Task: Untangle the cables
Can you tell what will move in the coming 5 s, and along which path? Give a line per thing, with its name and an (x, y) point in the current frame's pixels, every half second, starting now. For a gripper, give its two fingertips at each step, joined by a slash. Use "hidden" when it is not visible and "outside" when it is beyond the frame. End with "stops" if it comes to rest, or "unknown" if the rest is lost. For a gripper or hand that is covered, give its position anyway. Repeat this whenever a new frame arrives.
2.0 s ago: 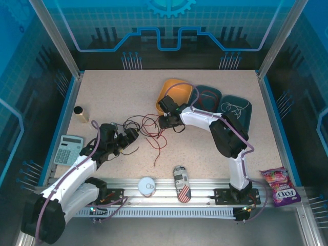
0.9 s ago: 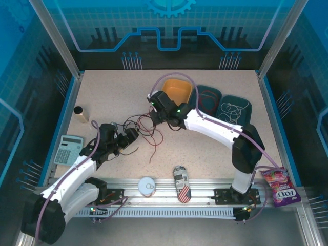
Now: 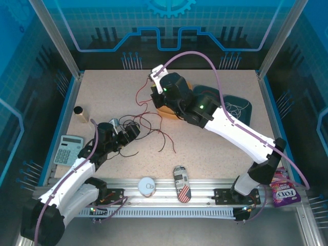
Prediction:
red cable: (145, 97) (154, 87) (165, 88) (187, 86) (209, 96) (207, 101) (206, 103) (204, 103) stops
robot's right gripper: (155, 86)/(156, 86) (166, 77)/(167, 77) (181, 74)/(181, 73) (201, 72)/(202, 72) (223, 78)/(224, 78) (219, 85)/(219, 85) (217, 91)/(217, 91) (216, 93)/(217, 93) (214, 98)/(215, 98) (213, 107)/(214, 107) (205, 106)/(205, 106)

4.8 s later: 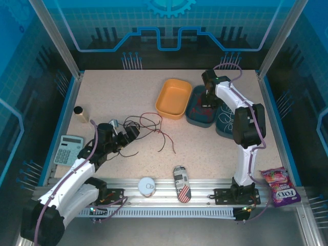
red cable: (157, 128) (157, 128) (157, 128) (157, 128) (157, 128) (157, 128) (157, 128) (153, 123) (143, 112) (133, 101) (131, 93)
robot's right gripper: (209, 107)/(210, 107) (203, 105)/(204, 105) (205, 114)/(208, 114) (203, 104)/(211, 105) (174, 110)/(182, 108) (158, 125)/(165, 123) (158, 126)/(164, 125) (159, 127)/(159, 127) (147, 112)/(148, 112) (140, 92)/(140, 92) (142, 79)/(142, 79)

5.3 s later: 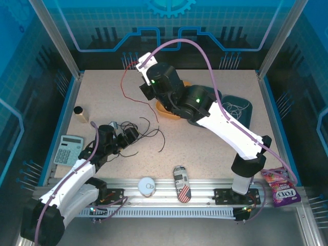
red cable: (137, 91) (164, 84) (194, 80) (203, 85) (205, 88) (205, 91) (200, 93) (203, 96) (204, 99) (202, 102) (201, 103)
robot's right gripper: (148, 75)/(148, 74) (167, 68)/(167, 68) (212, 66)/(212, 66) (223, 81)/(224, 81) (221, 84)/(221, 84) (222, 85)/(222, 85) (212, 90)/(212, 90) (229, 92)/(229, 92) (220, 107)/(221, 107) (208, 109)/(208, 109) (205, 111)/(208, 111)

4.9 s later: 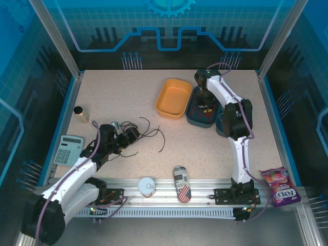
robot's left gripper: (126, 143)/(138, 133) (126, 142)/(138, 133) (126, 143)/(138, 133) (126, 143)/(138, 134) (126, 143)/(138, 134) (126, 143)/(138, 134) (126, 144)/(138, 134) (126, 143)/(138, 134) (126, 143)/(138, 134) (126, 138)/(138, 128) (112, 134)/(123, 121)
robot's right gripper: (206, 112)/(208, 112) (204, 110)/(210, 109) (203, 124)/(209, 123) (203, 125)/(208, 124) (204, 125)/(209, 124) (205, 126)/(208, 125) (208, 120)/(209, 120) (206, 118)/(207, 118) (205, 118)/(209, 117) (203, 106)/(210, 104) (161, 126)/(167, 122)

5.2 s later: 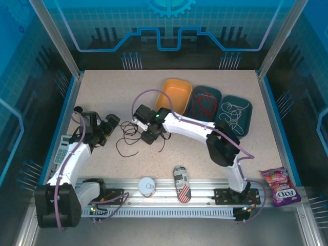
black cable: (138, 140) (138, 140) (139, 140) (143, 136) (151, 128) (160, 117) (170, 106) (175, 103) stops
robot's left gripper: (108, 135)/(118, 121) (107, 139)/(116, 124) (107, 140)/(116, 125) (109, 139)/(117, 125) (110, 136)/(118, 123) (119, 134)/(128, 123) (121, 134)/(130, 123) (121, 137)/(131, 126) stops
robot's right gripper: (148, 139)/(154, 132) (147, 140)/(151, 130) (149, 137)/(149, 135) (149, 130)/(150, 129) (155, 124)/(155, 123) (165, 117)/(166, 116) (181, 103)/(181, 103) (182, 99)/(183, 99) (182, 96)/(182, 96) (179, 96)/(180, 96) (176, 98)/(181, 97)

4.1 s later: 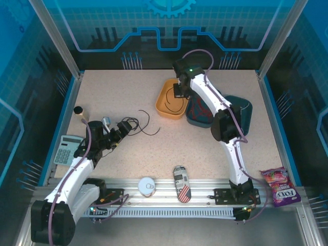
black cable: (138, 125) (138, 125) (138, 125) (138, 125) (138, 125) (138, 125) (141, 126) (145, 126) (150, 127) (156, 126) (159, 121)
robot's left gripper: (122, 137)/(131, 126) (122, 137)/(131, 126) (122, 137)/(131, 126) (122, 134)/(132, 124) (131, 126)/(146, 121) (133, 127)/(145, 127) (135, 132)/(144, 133) (146, 133)/(146, 133) (153, 120)/(153, 120) (154, 107)/(155, 107) (159, 106)/(159, 106)
robot's right gripper: (181, 97)/(181, 96) (179, 97)/(180, 97) (176, 98)/(181, 97) (175, 97)/(194, 92) (198, 109)/(218, 108) (216, 112)/(234, 116) (214, 110)/(234, 115) (215, 113)/(235, 118) (212, 114)/(231, 119) (192, 121)/(210, 119) (163, 131)/(177, 126)

